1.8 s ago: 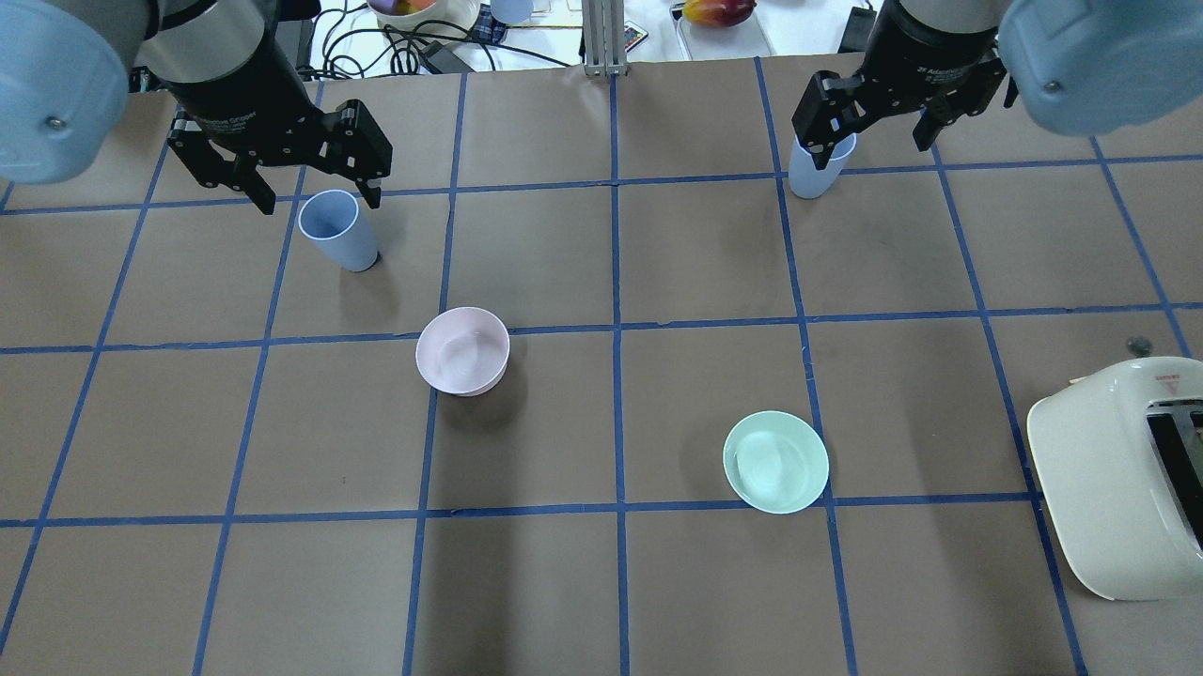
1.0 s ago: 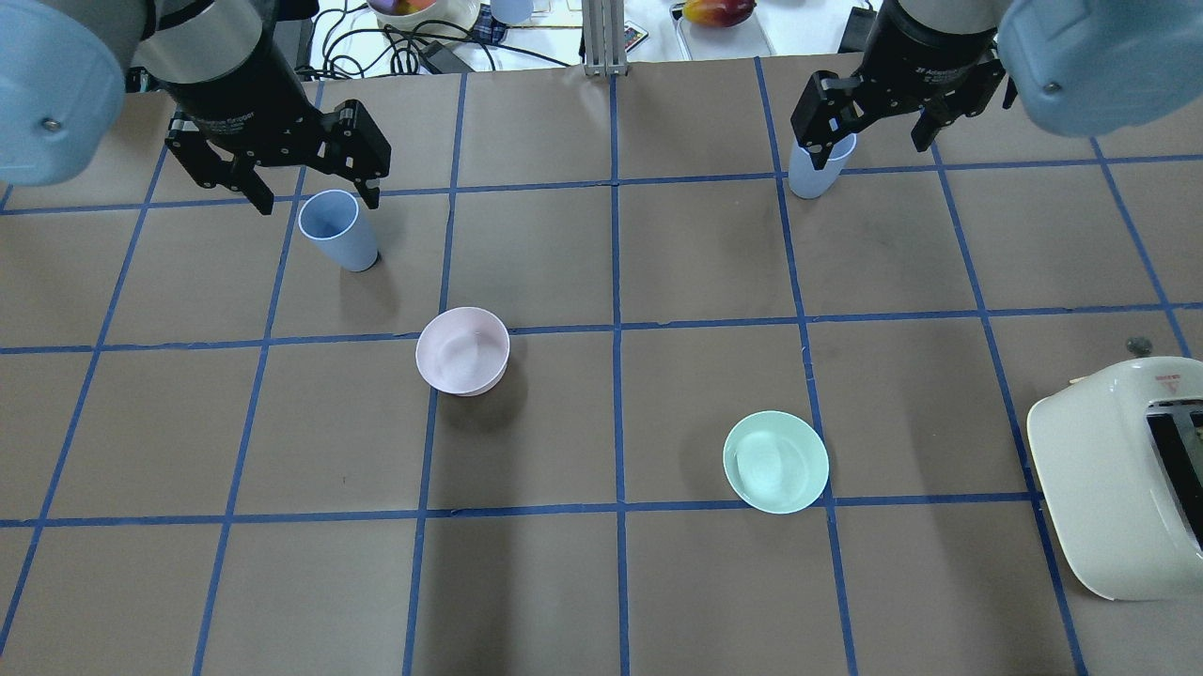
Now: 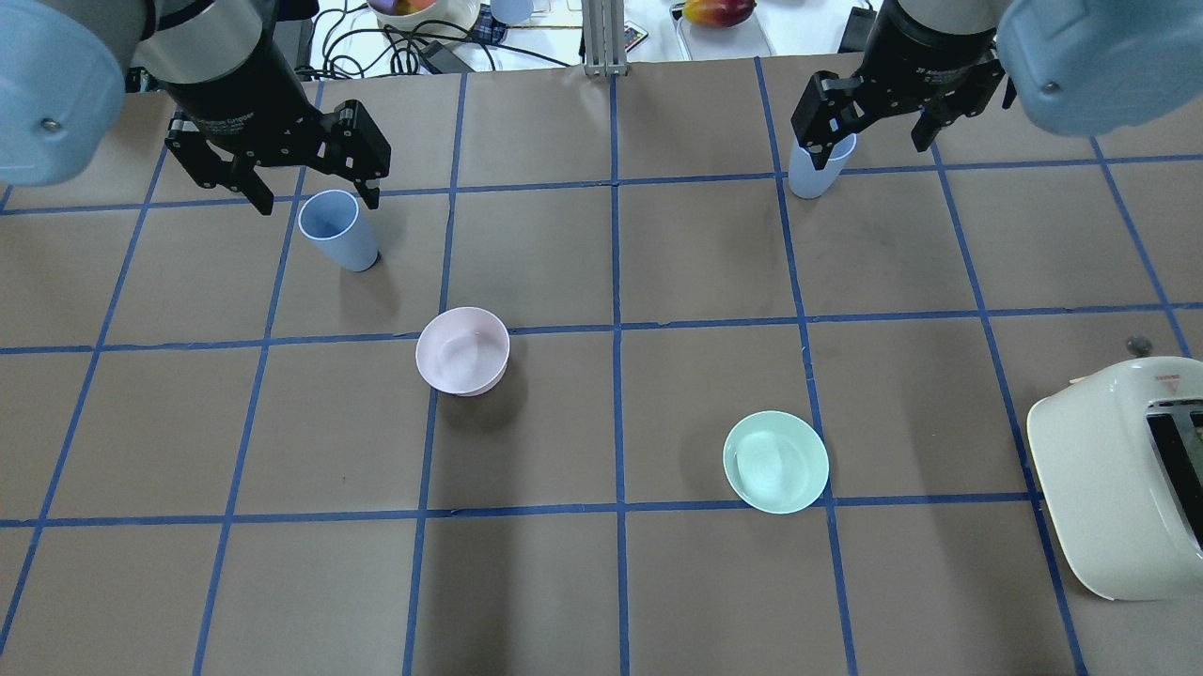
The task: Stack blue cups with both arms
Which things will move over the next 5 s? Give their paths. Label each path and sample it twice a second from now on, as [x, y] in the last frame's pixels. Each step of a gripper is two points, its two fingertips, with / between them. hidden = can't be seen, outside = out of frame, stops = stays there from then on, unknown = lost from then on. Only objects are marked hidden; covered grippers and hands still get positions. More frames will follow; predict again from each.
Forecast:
blue cup: [338, 229] [338, 229] [338, 229] [338, 229] [338, 229] [338, 229] [338, 229] [337, 222] [361, 207] [455, 194] [566, 242]
robot's left gripper: [275, 207]/[372, 201] [275, 207]/[372, 201] [275, 207]/[371, 201] [278, 193]/[373, 187] [318, 162]/[394, 171] [332, 175]/[392, 201] [335, 207]/[386, 232] [356, 222]/[367, 227] [365, 204]/[368, 205] [479, 179]/[483, 179] [607, 237]/[610, 237]
robot's right gripper: [819, 162]/[912, 146] [836, 158]/[929, 144] [839, 144]/[931, 131] [833, 76]/[919, 63] [858, 54]/[936, 44] [868, 80]/[939, 72] [856, 116]/[922, 110] [845, 130]/[908, 126] [836, 147]/[898, 144] [825, 149]/[887, 148] [824, 154]/[881, 153]

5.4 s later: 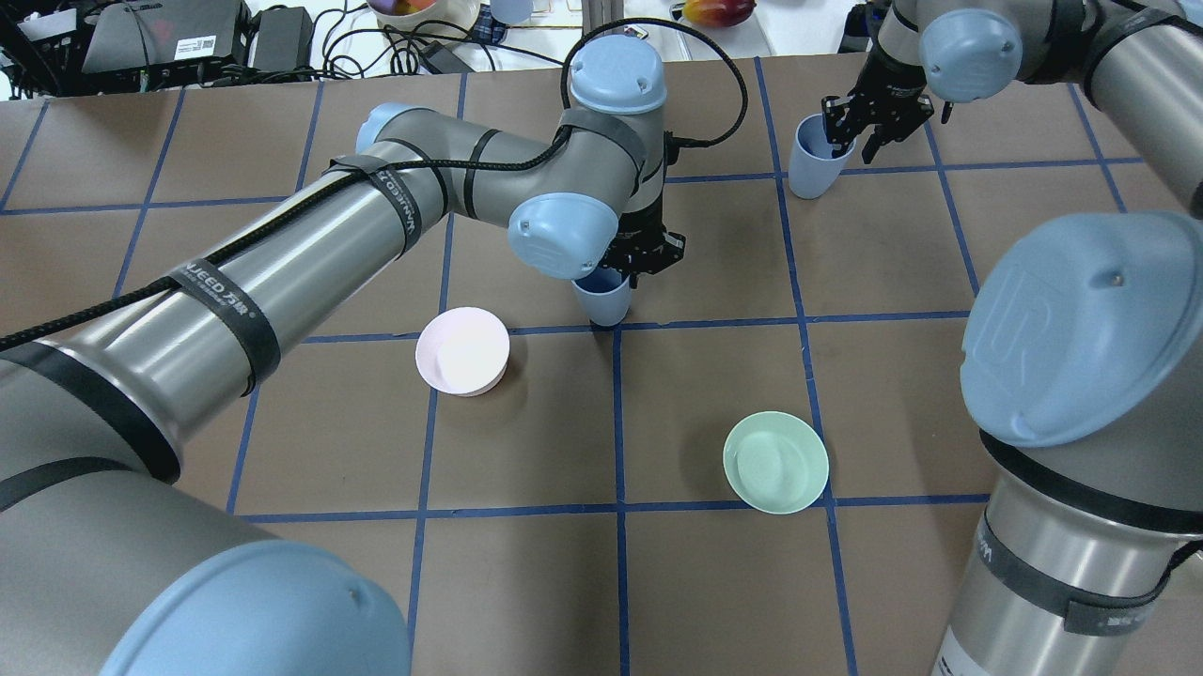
blue cup: [820, 154] [818, 149] [816, 142] [758, 139] [653, 177] [605, 220] [600, 236] [599, 244] [601, 253] [603, 262] [603, 265]
robot's left gripper: [629, 278]/[632, 279] [614, 263]/[654, 264] [502, 193]/[591, 186] [352, 216]/[455, 201] [306, 182]/[403, 169] [286, 164]/[382, 151] stops
robot's right gripper: [831, 157]/[871, 157] [844, 158]/[852, 158] [847, 141]/[850, 141] [788, 136]/[792, 136] [687, 170]/[691, 170] [638, 220]/[642, 220] [632, 233]/[637, 233] [633, 244]/[637, 244] [628, 239]/[633, 239] [619, 231]/[653, 235] [733, 153]/[809, 146]

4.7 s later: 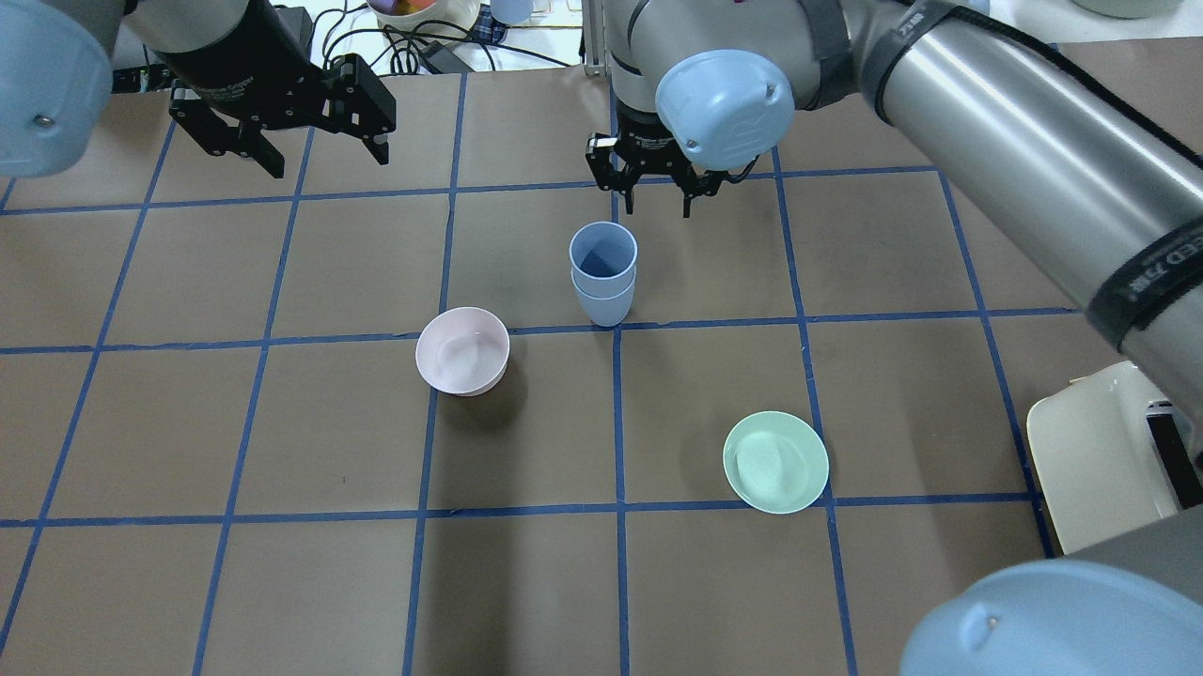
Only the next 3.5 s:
robot's right gripper: [640, 208]/[686, 211] [798, 135]/[885, 123] [853, 154]/[947, 135] [834, 157]/[927, 141] stops

